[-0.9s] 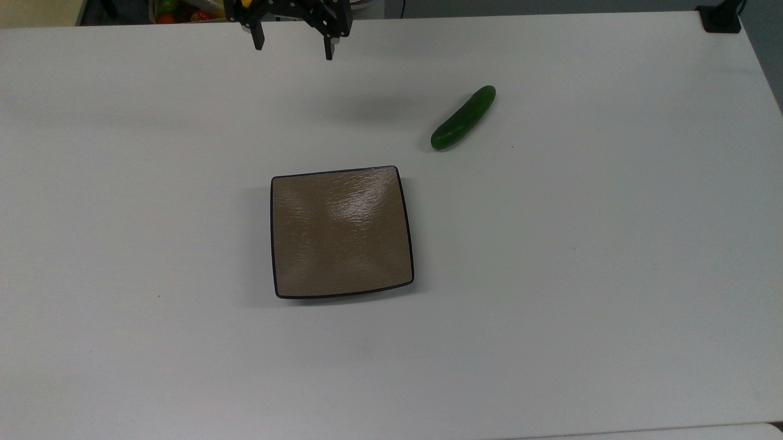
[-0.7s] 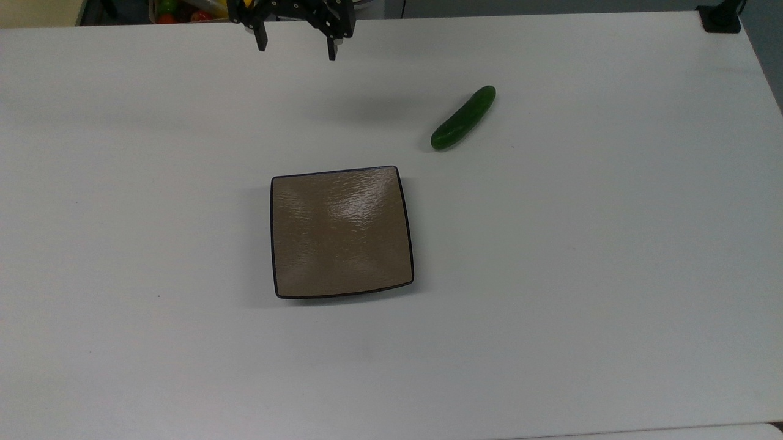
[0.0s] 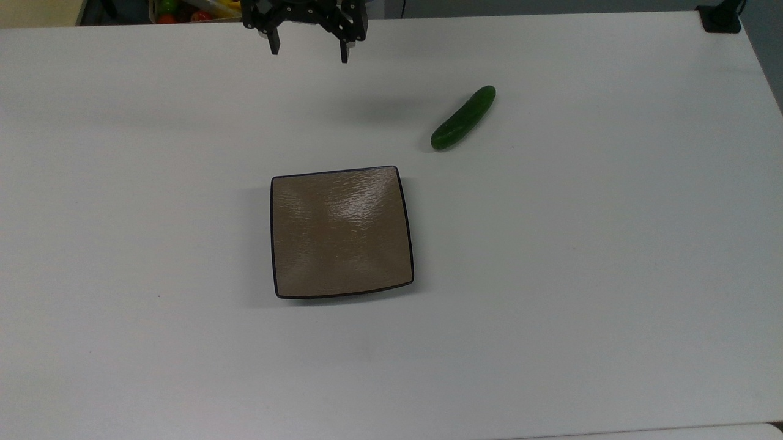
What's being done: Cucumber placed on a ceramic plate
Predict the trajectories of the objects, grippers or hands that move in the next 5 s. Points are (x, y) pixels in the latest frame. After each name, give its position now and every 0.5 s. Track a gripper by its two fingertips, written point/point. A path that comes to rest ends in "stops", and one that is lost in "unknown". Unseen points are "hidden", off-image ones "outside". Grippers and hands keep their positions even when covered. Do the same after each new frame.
green cucumber: (464, 120) (464, 120) (464, 120) (464, 120) (464, 120) (464, 120) (464, 120) (458, 121) (447, 135) (402, 164) (365, 211)
black two-finger gripper: (275, 54)/(345, 62) (276, 52)/(345, 64) (289, 51)/(356, 66) (344, 60)/(405, 78) (402, 86)/(456, 107) (420, 111)/(466, 135) (435, 114)/(473, 139) (444, 121)/(463, 135) (432, 136)/(450, 153) (388, 160)/(402, 184) (351, 204)/(367, 230)

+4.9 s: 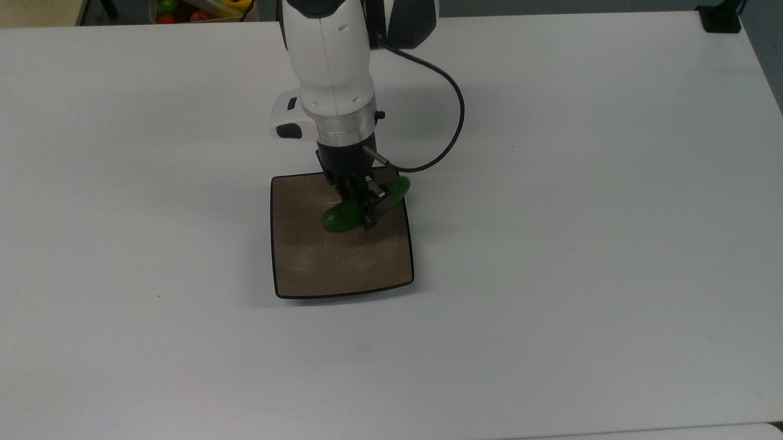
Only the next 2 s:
green cucumber: (367, 208) (349, 229) stops
black two-finger gripper: (355, 203)/(368, 229) (325, 208)/(356, 238) (295, 167)/(351, 194) (277, 120)/(340, 138) (263, 83)/(332, 95)

